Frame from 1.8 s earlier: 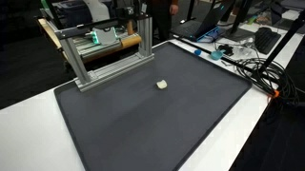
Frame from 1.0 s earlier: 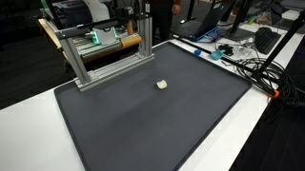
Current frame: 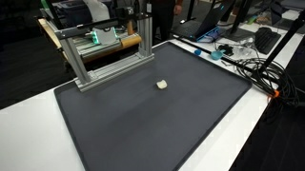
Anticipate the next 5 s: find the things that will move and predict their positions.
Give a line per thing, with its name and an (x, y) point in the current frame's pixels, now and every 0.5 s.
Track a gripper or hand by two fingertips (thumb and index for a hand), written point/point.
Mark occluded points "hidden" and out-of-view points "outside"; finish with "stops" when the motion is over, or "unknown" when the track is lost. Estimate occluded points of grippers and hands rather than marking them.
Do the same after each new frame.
gripper: outside outside outside outside outside (118, 7)/(135, 7) (118, 8)/(135, 7) (120, 8)/(136, 8) (121, 9)/(136, 8) (122, 10)/(135, 9) (124, 11)/(133, 10)

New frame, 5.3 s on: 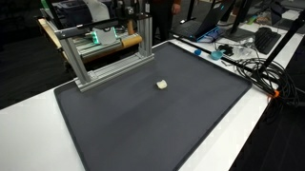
gripper: (124, 11)/(133, 10) (122, 11)/(132, 10) (122, 11)/(132, 10) (122, 11)/(132, 10) (120, 9)/(135, 8) (121, 6)/(138, 5) (121, 6)/(138, 5) (122, 5)/(138, 4) (122, 6)/(139, 4) (121, 9)/(138, 7) (123, 12)/(133, 11)

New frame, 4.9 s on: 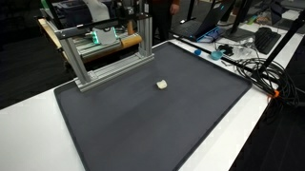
wooden dough roller: (131, 34) (131, 34) (133, 33) (132, 33) (132, 33) (132, 33) (134, 32) (139, 30) (145, 28) (154, 33) (163, 47)
human hand: (171, 12)/(173, 14) (171, 12)/(173, 14) (171, 12)/(173, 14) (171, 12)/(173, 14) (170, 12)/(173, 14) (170, 12)/(173, 14) (172, 11)/(173, 13) (176, 11)/(178, 14) (184, 15)/(185, 18) stops
gripper: (123, 12)/(135, 11) (123, 12)/(133, 11) (122, 12)/(133, 11) (122, 13)/(132, 11) (122, 12)/(133, 11) (124, 11)/(132, 11) (125, 11)/(133, 10) outside outside (147, 4)/(156, 4) (161, 20)/(169, 20)

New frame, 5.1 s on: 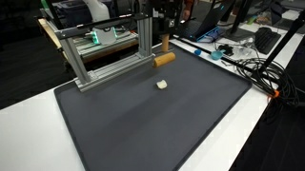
wooden dough roller: (164, 51) (165, 55) (165, 65) (163, 71) (163, 75) (162, 78) (160, 78) (160, 77) (159, 76) (155, 73) (153, 67)
gripper: (163, 25)/(170, 24) (163, 30)/(171, 28) (162, 45)/(170, 43) (160, 52)/(169, 50) (159, 56)/(168, 54) (158, 60)/(167, 58) (156, 59)/(165, 57) (157, 59)/(166, 58) (157, 59)/(165, 57) (153, 57)/(161, 56) (152, 52)/(160, 51)

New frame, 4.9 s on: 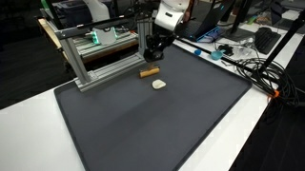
wooden dough roller: (150, 68) (161, 63) (158, 70) (156, 74) (160, 78) (163, 81) (170, 80) (168, 75) (162, 79) (157, 78) (151, 74)
gripper: (151, 55)/(159, 54) (160, 43)/(168, 41) (158, 51)/(166, 50) (155, 59)/(163, 57) (159, 62)/(168, 59) (163, 65)/(171, 62) (169, 62)/(177, 59) (167, 54)/(176, 51) (157, 64)/(166, 61) (155, 62)/(163, 60) (150, 61)/(158, 59)

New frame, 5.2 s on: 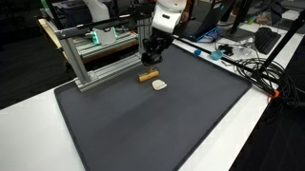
wooden dough roller: (149, 72) (153, 48) (166, 44) (170, 49) (164, 56) (159, 63) (159, 66) (161, 71) (162, 72) (162, 74) (163, 75)
gripper: (149, 59)/(157, 57) (158, 27)/(164, 25) (173, 19)/(176, 18) (177, 23)/(179, 22) (175, 25)/(173, 22) (168, 40)/(162, 36) (168, 43)/(162, 39) (170, 51)/(165, 47) (169, 55)/(163, 51) (172, 55)/(166, 52) (173, 56)/(168, 52)

